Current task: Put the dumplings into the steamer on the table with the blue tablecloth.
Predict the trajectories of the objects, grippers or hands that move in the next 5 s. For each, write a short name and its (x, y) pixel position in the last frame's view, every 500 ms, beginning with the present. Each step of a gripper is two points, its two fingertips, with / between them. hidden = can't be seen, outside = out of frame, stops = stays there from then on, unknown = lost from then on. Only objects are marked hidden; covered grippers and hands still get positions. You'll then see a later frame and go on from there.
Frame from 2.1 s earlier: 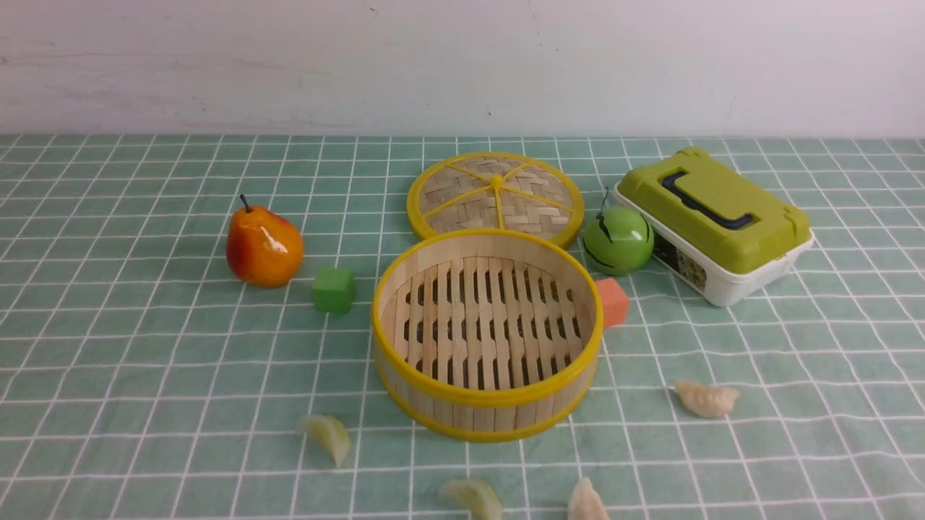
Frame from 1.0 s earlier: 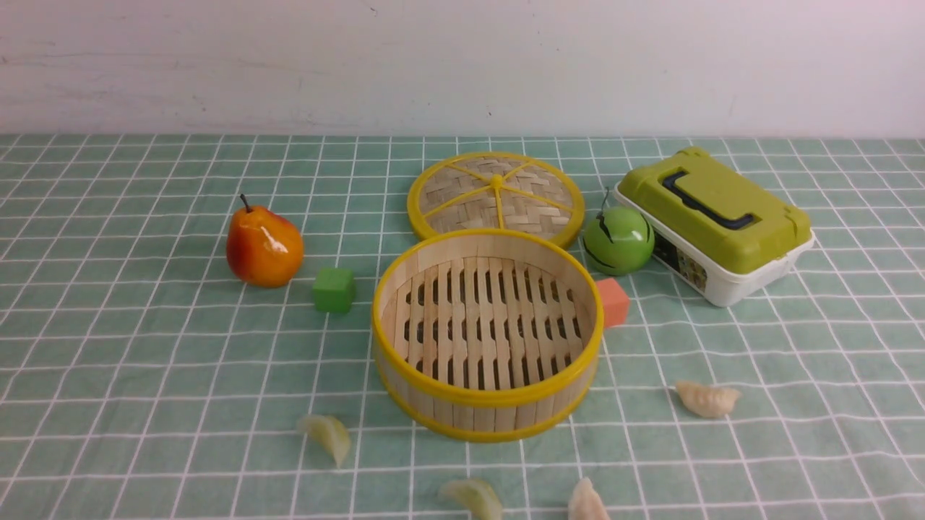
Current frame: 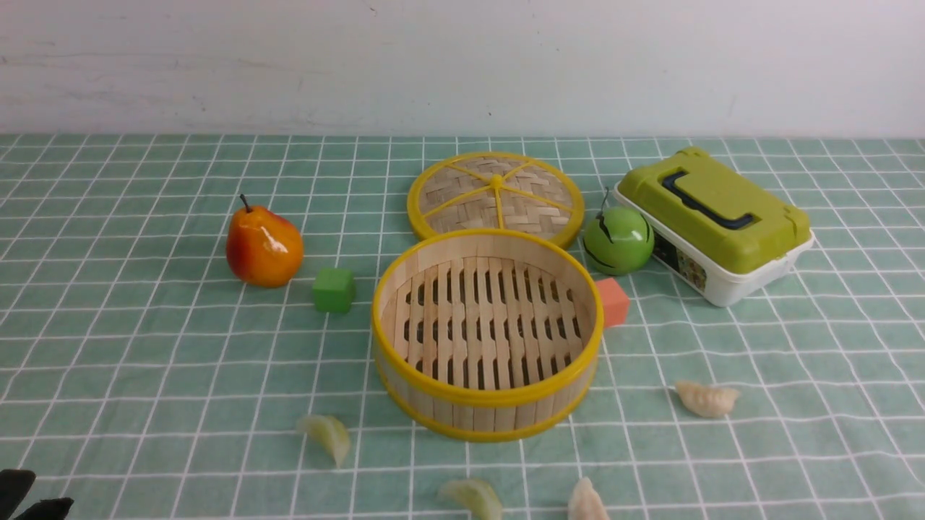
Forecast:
pale green dumpling: (327, 438) (327, 438) (327, 438) (326, 440) (325, 442) (416, 325) (453, 300) (453, 316) stops
robot's left gripper: (47, 511)/(19, 482) (58, 438)/(67, 433) (183, 461)/(197, 461) (293, 456)/(366, 442) (320, 440)/(350, 434) (399, 309)/(427, 309) (464, 289)/(487, 292) (416, 305)/(468, 308) (405, 353)/(469, 374) (429, 486)/(488, 488) (460, 512)/(504, 508)
robot's right gripper: outside outside (785, 415)/(785, 415) (788, 431)/(788, 430) (787, 432)/(789, 430) (787, 433)/(789, 429) (786, 434)/(789, 428) (776, 422)/(779, 417) (762, 438)/(767, 430) (780, 464)/(786, 452) (779, 465)/(786, 452)

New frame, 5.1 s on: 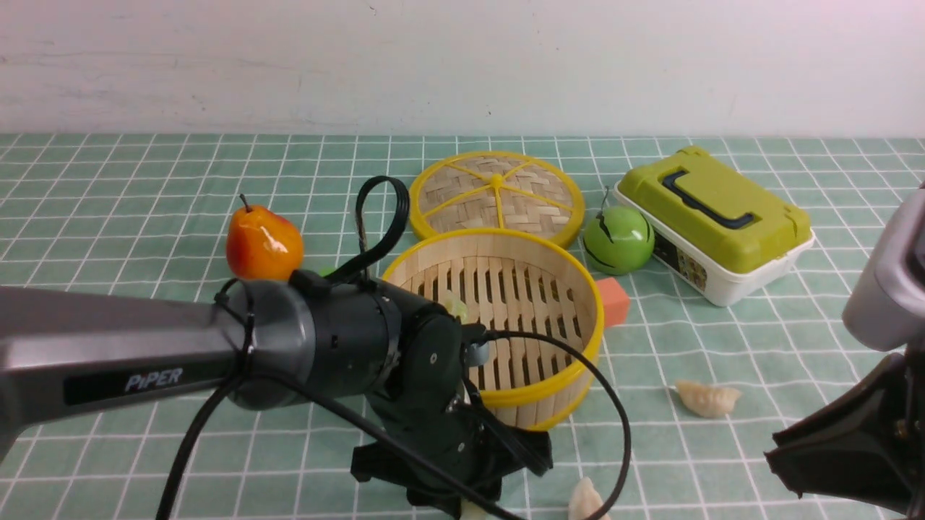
pale green dumpling: (474, 506) (472, 357) (493, 305) (509, 311) (510, 312) (510, 312) (510, 312) hidden hidden (510, 312) (510, 312)
white dumpling: (587, 503) (587, 503) (587, 503) (587, 503) (587, 503) hidden hidden (467, 357) (465, 355) stops
robot's left gripper: (467, 512)/(494, 510) (476, 407)/(503, 409) (507, 290)/(528, 291) (483, 283)/(534, 288) (345, 1)/(367, 3) (76, 354)/(76, 354) (16, 408)/(16, 408) (12, 410)/(12, 410) (4, 421)/(4, 421) (7, 423)/(7, 423) (22, 444)/(23, 444)
robot's right gripper: (780, 467)/(787, 453) (779, 467)/(787, 451) (783, 467)/(792, 449) (782, 455)/(801, 430) (637, 502)/(664, 467) outside/(613, 497) (562, 468)/(592, 447) (445, 338)/(473, 320) (448, 356)/(495, 324) (701, 384)/(748, 352) (687, 408)/(707, 364)

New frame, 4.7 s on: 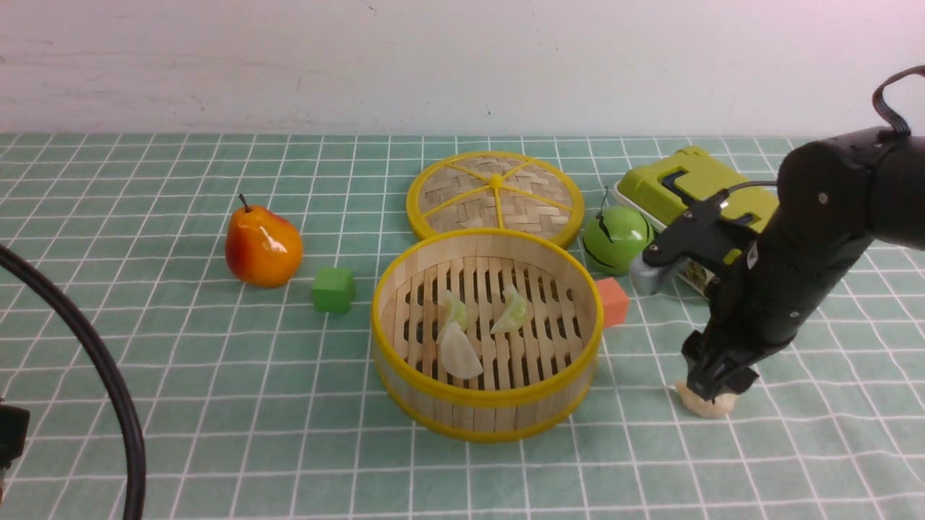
beige dumpling: (707, 399) hidden (626, 305) (532, 351) stops
robot's left gripper: (9, 425)/(9, 425) (20, 451)/(21, 451) (19, 453)/(20, 453) outside outside outside outside stops
robot's right gripper: (699, 390)/(733, 351) (692, 415)/(704, 384) (604, 309)/(618, 293) (504, 355)/(525, 341) (527, 218)/(559, 203) (731, 198)/(731, 198) (854, 287)/(855, 286) (858, 337)/(858, 337) outside outside outside

